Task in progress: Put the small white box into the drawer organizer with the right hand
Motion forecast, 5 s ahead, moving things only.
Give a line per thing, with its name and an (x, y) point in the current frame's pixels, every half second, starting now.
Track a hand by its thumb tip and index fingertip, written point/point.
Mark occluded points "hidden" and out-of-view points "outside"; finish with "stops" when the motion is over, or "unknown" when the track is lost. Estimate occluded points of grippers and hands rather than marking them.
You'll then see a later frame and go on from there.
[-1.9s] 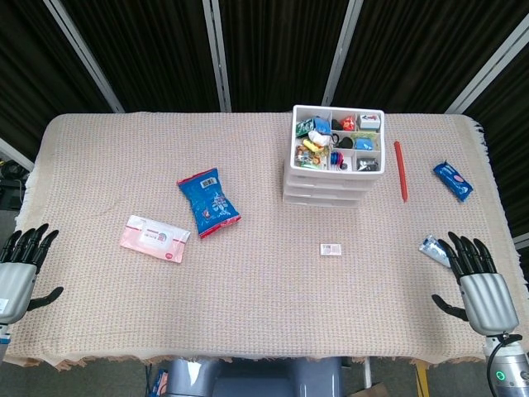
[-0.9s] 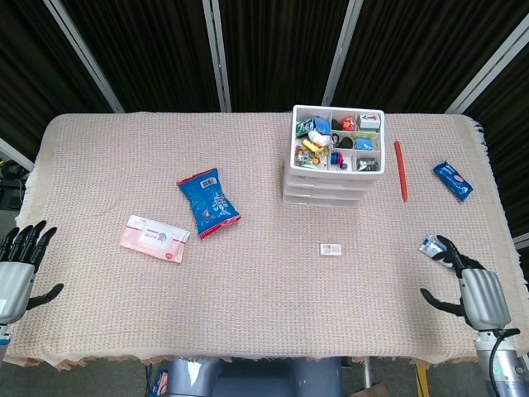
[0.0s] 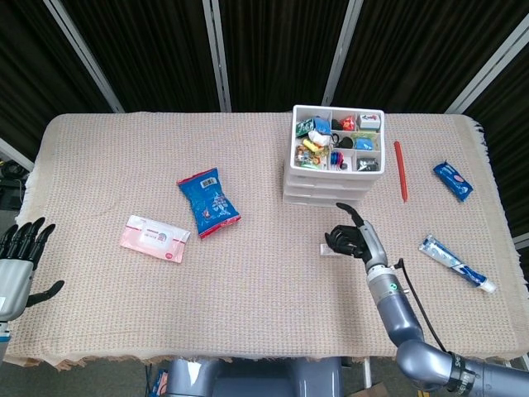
white drawer organizer: (333, 156) (333, 156) (333, 156) (333, 156) (333, 155) (332, 155) (327, 157) (321, 159) stops
clear plastic drawer: (322, 194) (322, 194) (322, 194) (322, 194) (322, 193) (322, 193) (315, 195) (307, 202) (306, 206) stops
right hand: (326, 235)/(337, 204) (308, 232)/(318, 208) (299, 225)/(309, 205) (303, 213)/(313, 196) (308, 206)/(316, 193) (306, 203)/(311, 194) (300, 205)/(302, 195) (292, 221)/(292, 211) (293, 245)/(299, 227) (304, 270)/(316, 240) (322, 271)/(330, 241)

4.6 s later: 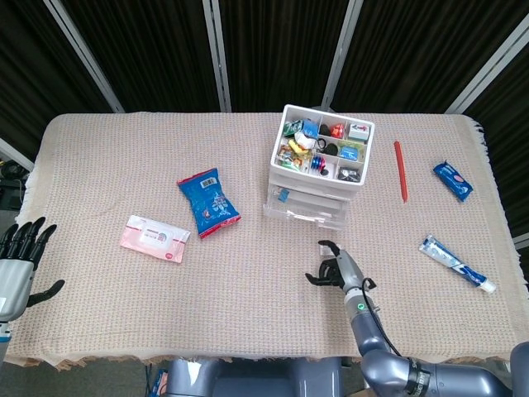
small white box: (331, 250) (331, 250) (331, 250) (331, 250) (331, 249) (331, 249) (323, 251) (319, 237) (320, 206) stops
right hand: (306, 275)/(319, 242) (326, 270)/(333, 241) (325, 264)/(330, 241) (325, 258)/(328, 241) (327, 256)/(330, 241) (328, 256)/(331, 242) (321, 258)/(324, 243) (318, 244)/(320, 227) (318, 213)/(322, 198) (319, 213)/(325, 195) (314, 224)/(317, 201)

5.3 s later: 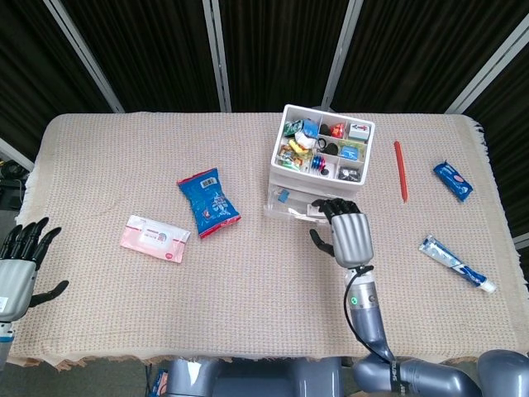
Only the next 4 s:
clear plastic drawer: (306, 207) (306, 207) (306, 207) (306, 207) (306, 205) (308, 199) stops
right hand: (312, 231)/(312, 204) (322, 232)/(313, 223) (308, 230)/(298, 231) (299, 235)/(288, 239) (298, 227)/(288, 228) (312, 216)/(303, 217) (325, 214)/(316, 213) (337, 220)/(326, 214) (354, 226)/(340, 213)

